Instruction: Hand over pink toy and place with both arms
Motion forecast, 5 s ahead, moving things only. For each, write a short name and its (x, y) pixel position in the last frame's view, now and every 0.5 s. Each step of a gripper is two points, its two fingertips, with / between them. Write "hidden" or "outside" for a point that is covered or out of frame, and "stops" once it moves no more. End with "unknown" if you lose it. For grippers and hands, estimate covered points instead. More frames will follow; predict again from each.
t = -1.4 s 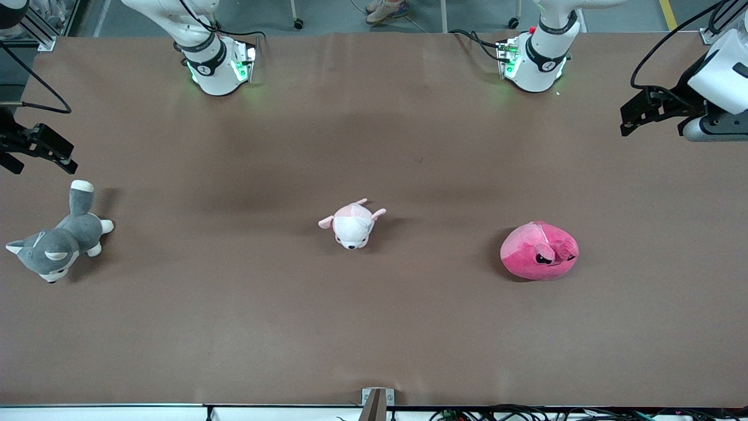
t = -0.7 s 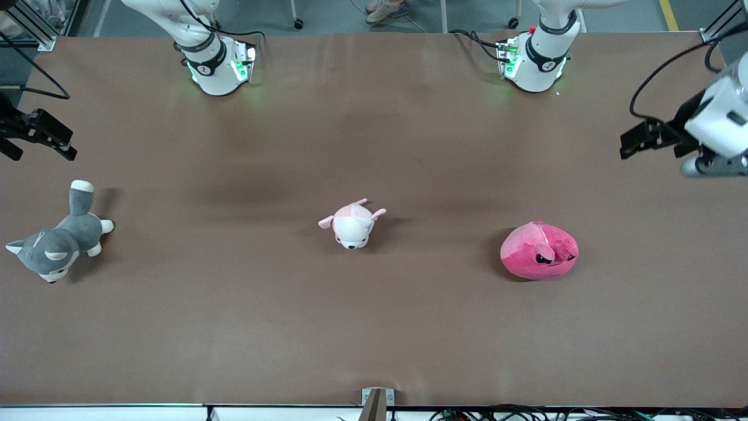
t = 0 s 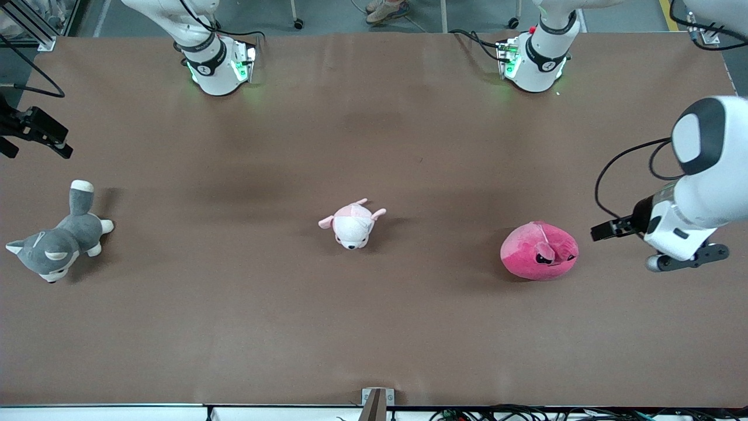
round bright pink plush toy: (539, 250) (539, 250) (539, 250) (539, 250) (545, 256) (511, 217) (443, 178) (380, 133) (318, 125) (321, 129) (324, 133)
robot's left gripper: (594, 238)/(631, 229) (569, 246)/(601, 237) (565, 251)/(590, 244) (564, 249)/(572, 247) (561, 244)/(564, 243) (537, 202)/(541, 202) (461, 153)/(464, 153) (386, 107)/(389, 107) (326, 98)/(329, 97) (325, 104)/(328, 103) (325, 106)/(328, 105)
robot's right gripper: (18, 154)/(68, 155) (11, 153)/(62, 154) (11, 153)/(62, 155) (11, 154)/(62, 155) (16, 157)/(64, 158) (53, 146)/(92, 142) (124, 149)/(156, 135) (203, 155)/(227, 142) (246, 144)/(270, 131) (262, 135)/(287, 122) (276, 129)/(304, 116)

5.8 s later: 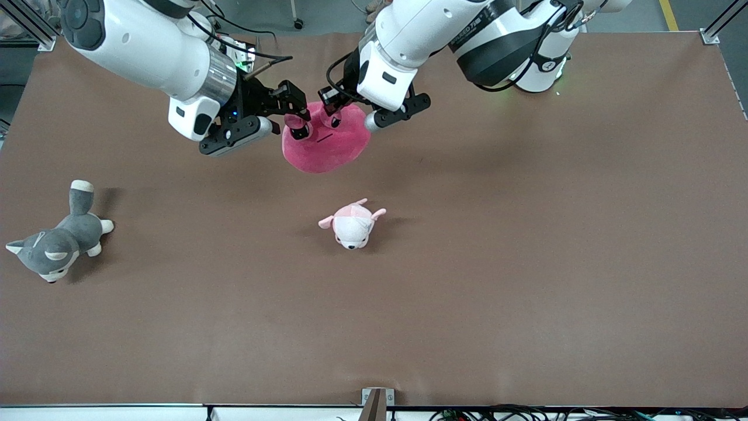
round bright pink plush toy: (326, 138) (326, 140) (309, 151) (293, 159) (246, 177) (181, 216) (178, 227) (188, 229) (198, 230) (202, 232) (205, 233)
robot's left gripper: (327, 111)/(330, 110) (327, 112)/(330, 111) (327, 113)/(330, 112) (325, 125)/(351, 115) (392, 171)/(428, 153) (494, 197)/(534, 182) (566, 178)/(612, 167) (594, 163)/(645, 156) (615, 140)/(664, 136) (615, 127)/(664, 126) (612, 124)/(662, 122)
robot's right gripper: (280, 128)/(308, 116) (286, 127)/(313, 115) (298, 126)/(302, 124) (290, 124)/(294, 122) (202, 166)/(205, 165) (157, 208)/(160, 208) (162, 219)/(164, 218) (167, 221)/(169, 220) (175, 224)/(177, 223) (178, 225)/(180, 224) (179, 230)/(183, 230)

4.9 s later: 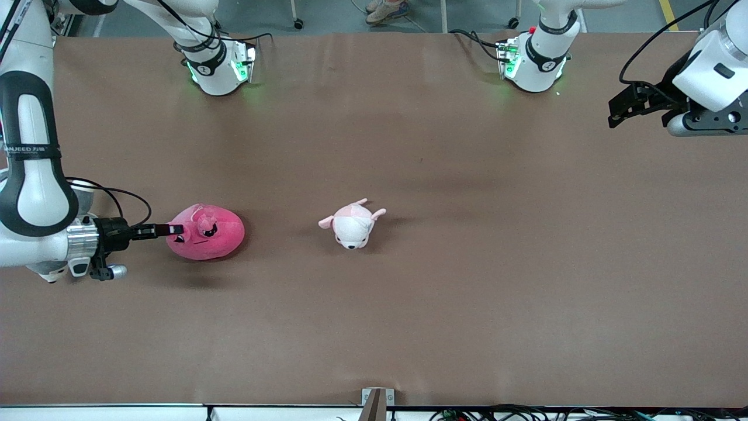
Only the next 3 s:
robot's right gripper: (180, 229)/(182, 229) (150, 243)/(167, 241) (70, 235)/(103, 230) (16, 198)/(62, 196) (10, 184)/(58, 184) (1, 180)/(51, 181) (1, 172)/(53, 174)

